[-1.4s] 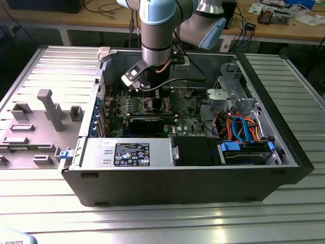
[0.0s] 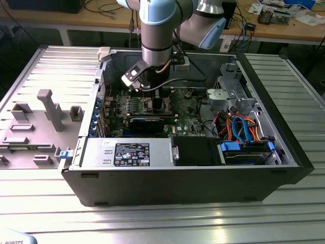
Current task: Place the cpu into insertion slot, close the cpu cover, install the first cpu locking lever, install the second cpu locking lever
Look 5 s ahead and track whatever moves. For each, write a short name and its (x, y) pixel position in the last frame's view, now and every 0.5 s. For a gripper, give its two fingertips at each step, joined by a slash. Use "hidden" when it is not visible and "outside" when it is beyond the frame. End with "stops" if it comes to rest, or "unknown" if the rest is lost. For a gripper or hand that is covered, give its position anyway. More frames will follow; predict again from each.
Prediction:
gripper: (156, 112)/(156, 101) (156, 111)/(156, 100) (156, 111)/(156, 100) (156, 111)/(156, 100) (157, 111)/(156, 100) (157, 111)/(156, 100) (157, 111)/(155, 100) (157, 111)/(156, 100) (157, 110)/(156, 99) (157, 106)/(155, 96) (156, 103)/(156, 100)

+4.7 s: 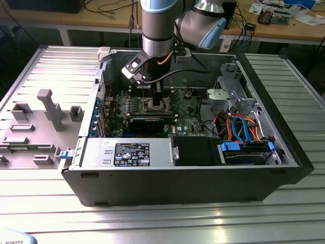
gripper: (156, 105)/(155, 97) (156, 102)/(156, 101) (156, 102)/(156, 101) (156, 102)/(156, 101) (156, 102)/(156, 101) (156, 101)/(156, 101) stops

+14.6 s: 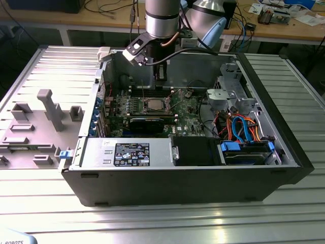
gripper: (159, 91)/(159, 91) (159, 91)/(159, 91) (160, 91)/(160, 91) (160, 91)/(160, 91) (160, 91)/(160, 91) (161, 91)/(161, 91) (161, 91)/(161, 91) (165, 91)/(165, 91) (166, 91)/(166, 91) stops

